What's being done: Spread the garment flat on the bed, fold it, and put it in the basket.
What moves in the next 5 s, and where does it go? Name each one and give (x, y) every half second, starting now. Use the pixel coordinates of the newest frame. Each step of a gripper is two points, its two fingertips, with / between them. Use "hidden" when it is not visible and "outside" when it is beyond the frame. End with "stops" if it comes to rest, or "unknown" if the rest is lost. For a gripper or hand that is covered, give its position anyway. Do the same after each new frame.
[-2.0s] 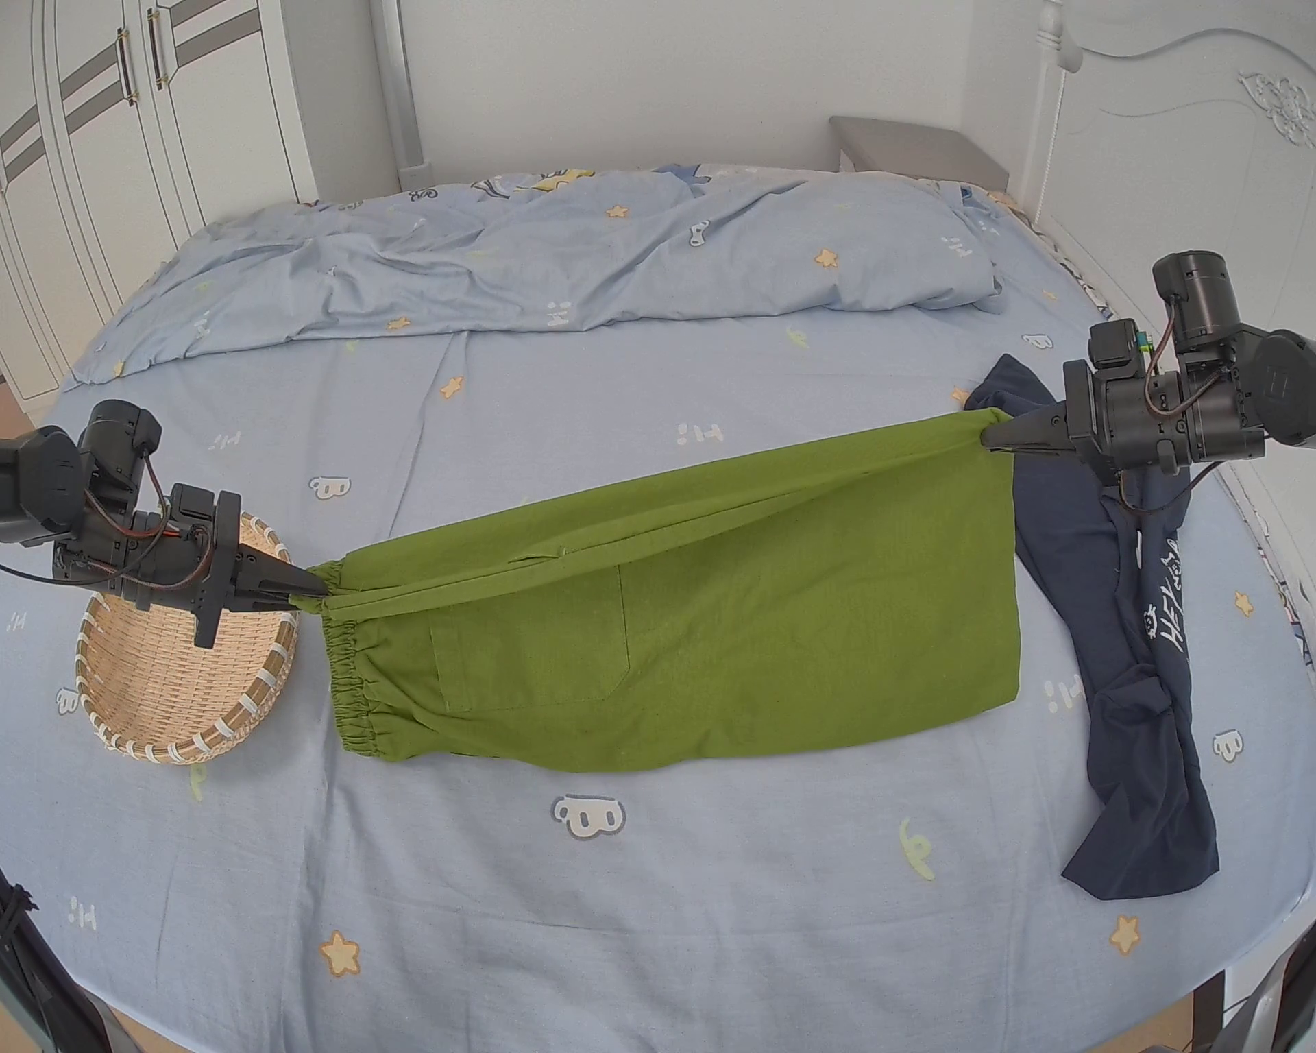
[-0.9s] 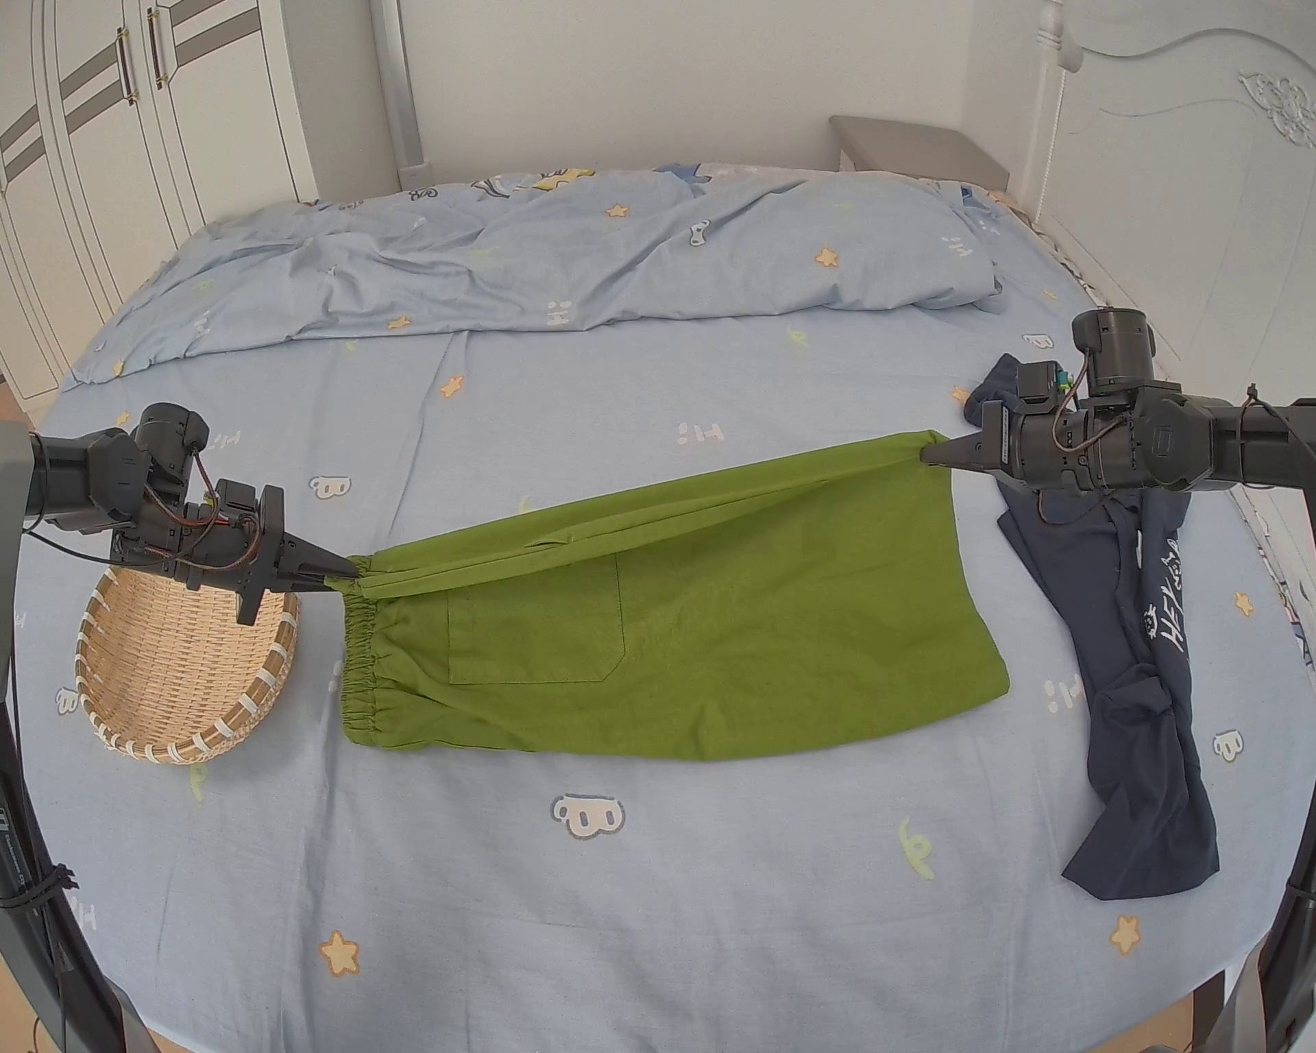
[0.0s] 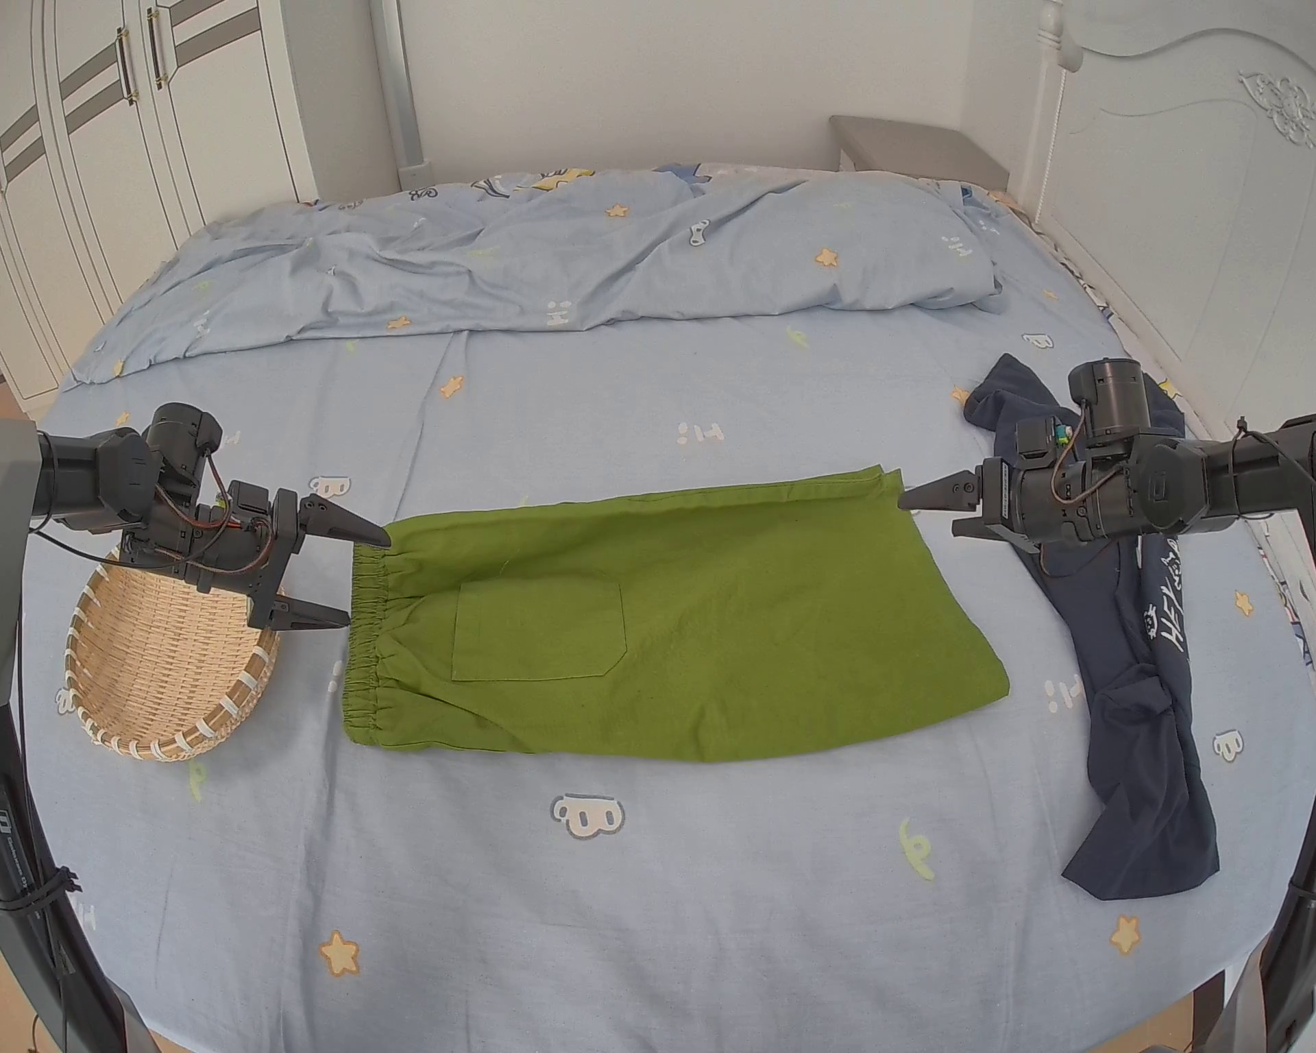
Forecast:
robot's left gripper: (343, 612)/(380, 537) (355, 602)/(393, 529) (383, 554)/(422, 489) (368, 584)/(408, 517) (354, 631)/(397, 586) (351, 667)/(395, 630) (386, 664)/(435, 629) (417, 647)/(428, 637) (412, 635)/(418, 627) stops
robot's right gripper: (898, 509)/(949, 533) (919, 549)/(967, 570) (928, 557)/(974, 579) (928, 563)/(974, 585) (927, 564)/(973, 585) (924, 568)/(970, 588) (925, 560)/(971, 581) (922, 543)/(968, 570) (913, 584)/(963, 608) (873, 629)/(921, 649) (888, 623)/(917, 645)

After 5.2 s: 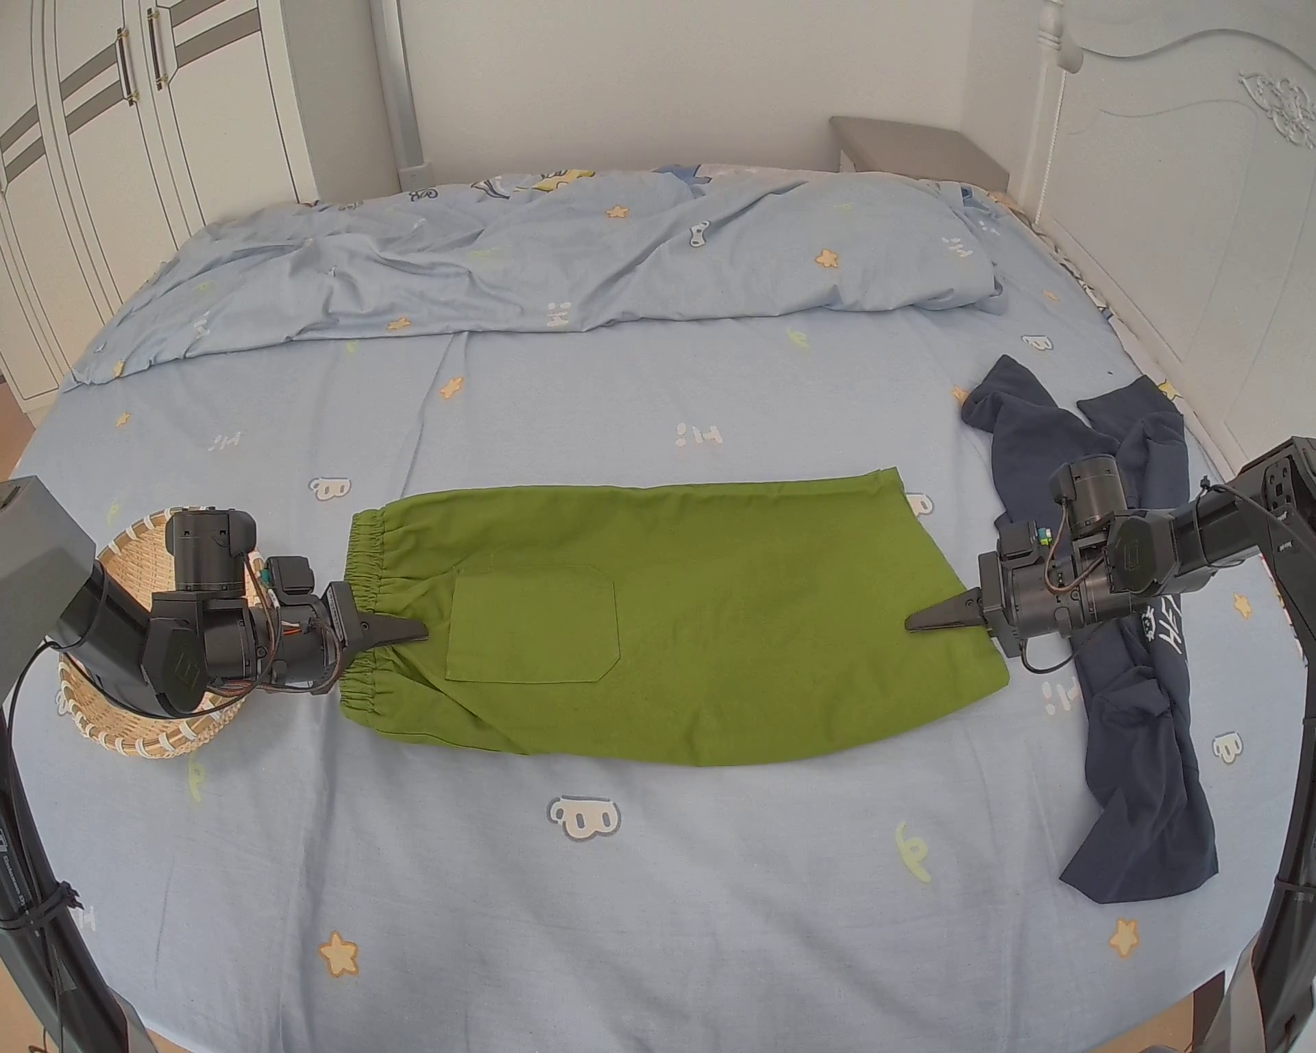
green shorts: (668, 619) (673, 634) (678, 723) (674, 825) (658, 868) (596, 860) (561, 845) (594, 840) (649, 843) (685, 861) (702, 873)
robot's left gripper: (409, 631)/(416, 623) (404, 648)/(410, 638) (358, 705)/(365, 696) (358, 872)/(365, 868) (352, 889)/(360, 886) (268, 830)/(276, 826) (222, 763)/(234, 761) (355, 738)/(373, 740) (589, 773)/(614, 777) (695, 817)/(721, 822) (743, 812)/(903, 817)
robot's right gripper: (904, 625)/(908, 629) (921, 630)/(924, 634) (957, 718)/(960, 721) (970, 857)/(973, 857) (950, 878)/(973, 879) (983, 788)/(1008, 802) (1022, 706)/(1042, 722) (1040, 691)/(1057, 707) (1042, 689)/(1059, 705) (1035, 696)/(1054, 712) (1032, 699)/(1051, 715)

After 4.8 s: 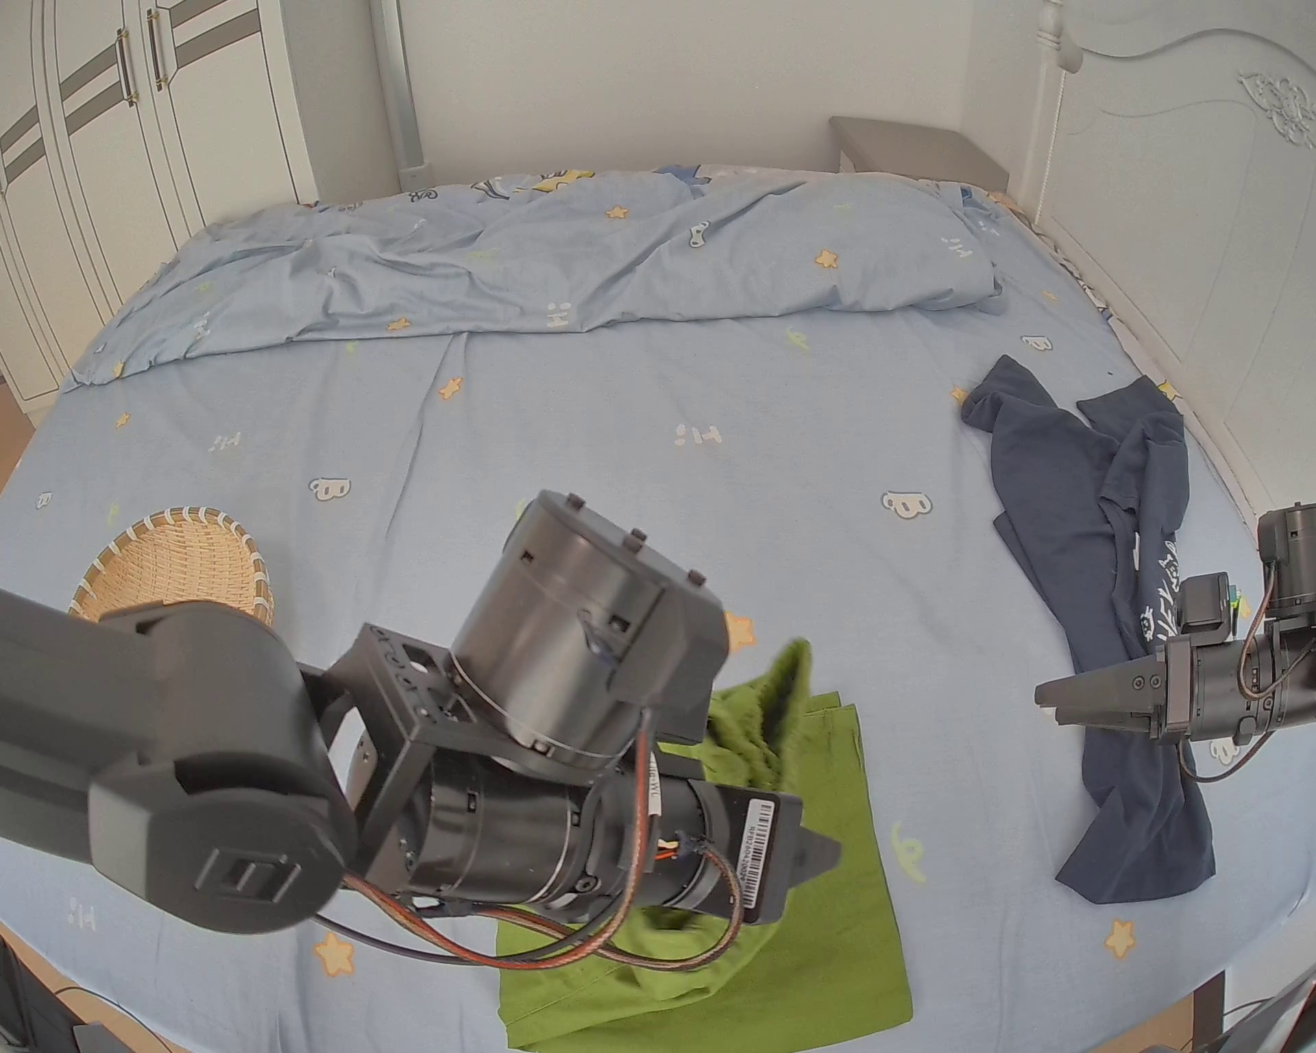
green shorts: (699, 872) (706, 874) (707, 874) (707, 874) (707, 873) (679, 855) (571, 785) (468, 706) (446, 679) (409, 614) (329, 552)
round wicker basket: (167, 631) (167, 631) (167, 631) (167, 631) (167, 631) (167, 631) (167, 632) (184, 636) (237, 649) (267, 668) (268, 668)
robot's left gripper: (729, 824)/(824, 840) (692, 810)/(821, 781) (481, 816)/(550, 776) (528, 868)/(602, 843) (602, 895)/(671, 887) (589, 875)/(597, 873) (496, 743)/(503, 740) (404, 659)/(410, 655) (401, 653)/(408, 649) (369, 584)/(375, 583) (236, 463)/(241, 460)

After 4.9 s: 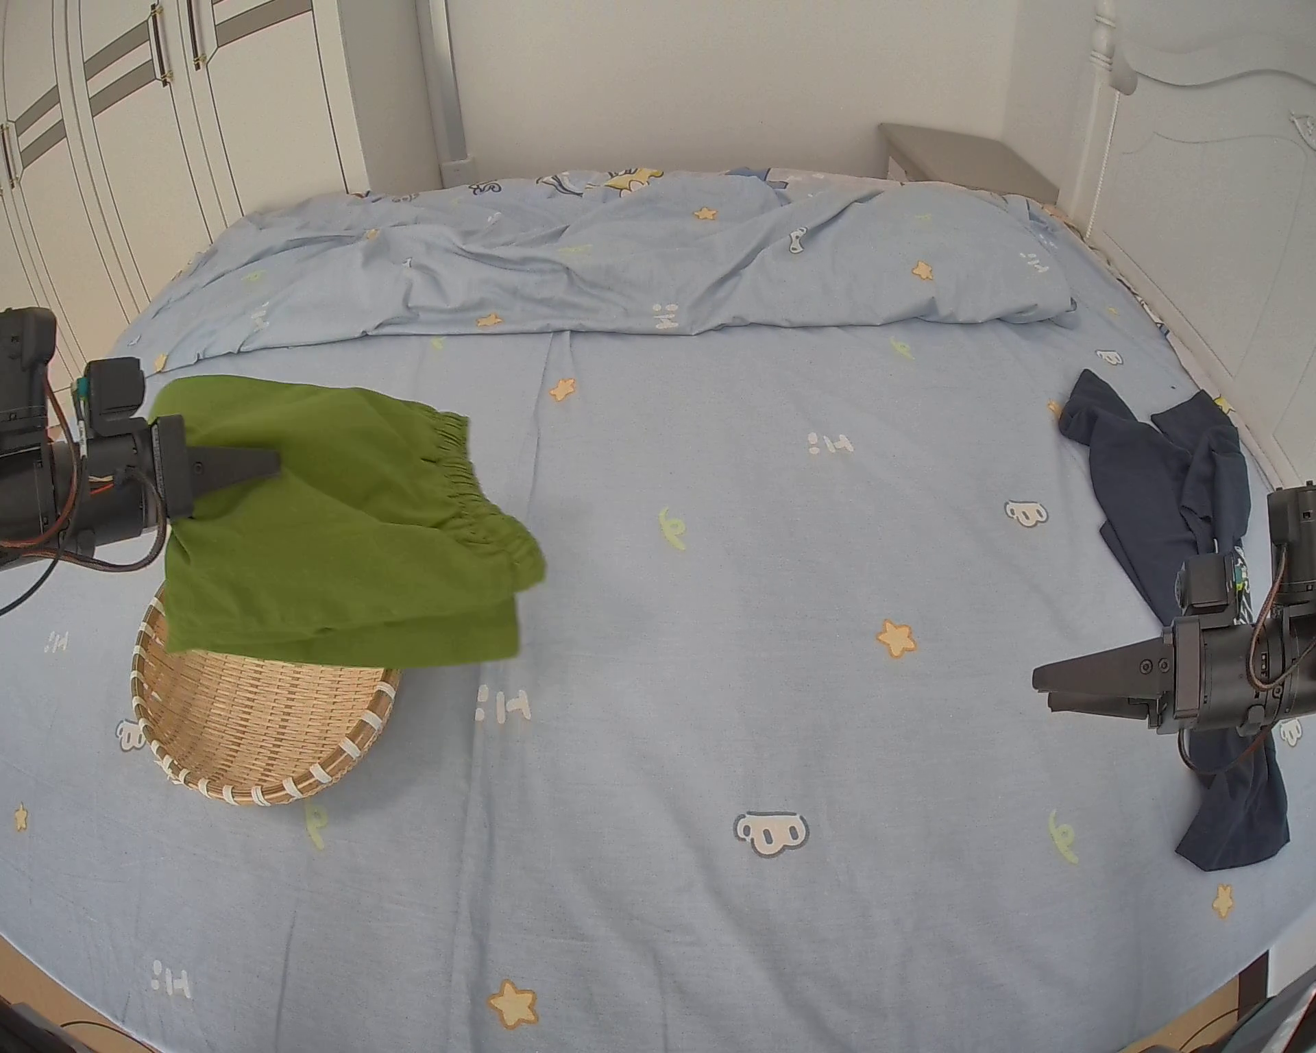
green shorts: (335, 531) (310, 613) (292, 621) stops
robot's left gripper: (264, 453)/(269, 450) (231, 609)/(235, 605) (216, 671)/(220, 666) (224, 682)/(246, 660) (137, 652)/(202, 599) (59, 645)/(125, 608) (108, 912)/(178, 954) (29, 860)/(116, 909) (45, 876)/(135, 920) (57, 882)/(150, 932) (58, 882)/(150, 932)
robot's right gripper: (1031, 682)/(1045, 700) (1037, 682)/(1049, 698) (1031, 695)/(1044, 709) (1029, 695)/(1042, 709) (1031, 699)/(1044, 704) (1121, 839)/(1124, 766) (1122, 1028)/(1141, 918) (1155, 1020)/(1198, 912) (1271, 847)/outside (1234, 886)/(1305, 836) (1229, 892)/(1300, 843)

